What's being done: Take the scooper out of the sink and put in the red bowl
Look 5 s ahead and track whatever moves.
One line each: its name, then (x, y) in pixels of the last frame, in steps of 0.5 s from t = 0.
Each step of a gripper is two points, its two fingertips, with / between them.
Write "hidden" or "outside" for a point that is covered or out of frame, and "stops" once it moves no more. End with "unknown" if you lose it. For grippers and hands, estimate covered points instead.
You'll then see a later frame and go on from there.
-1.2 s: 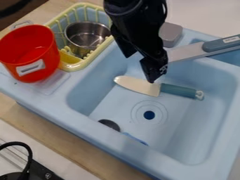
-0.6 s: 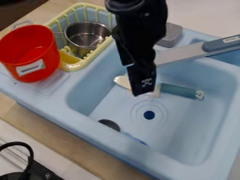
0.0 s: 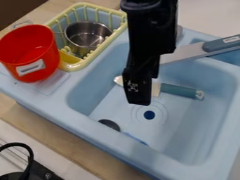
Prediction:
gray scooper with blue handle: (123, 136) (123, 136) (123, 136) (123, 136) (125, 132) (130, 125) (128, 119) (119, 112) (106, 88) (95, 65) hidden
black robot gripper: (139, 104)/(145, 76) (140, 114)/(147, 86) (141, 125)/(149, 95) (136, 140)/(147, 112) (133, 142)/(141, 121) (136, 137)/(140, 122) (132, 132)/(135, 119) (123, 127)/(126, 113) (111, 102)/(114, 89) (86, 67)/(88, 55) (14, 12)/(16, 3)

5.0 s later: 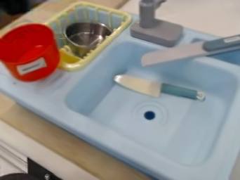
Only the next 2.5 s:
gray scooper with blue handle: hidden (15, 6) (18, 31) (21, 52) stops
black robot gripper: (14, 12)/(16, 3) (14, 19)/(17, 8) (17, 33)/(21, 19) (19, 45)/(25, 28) (19, 46)/(25, 26) (19, 44)/(26, 24)

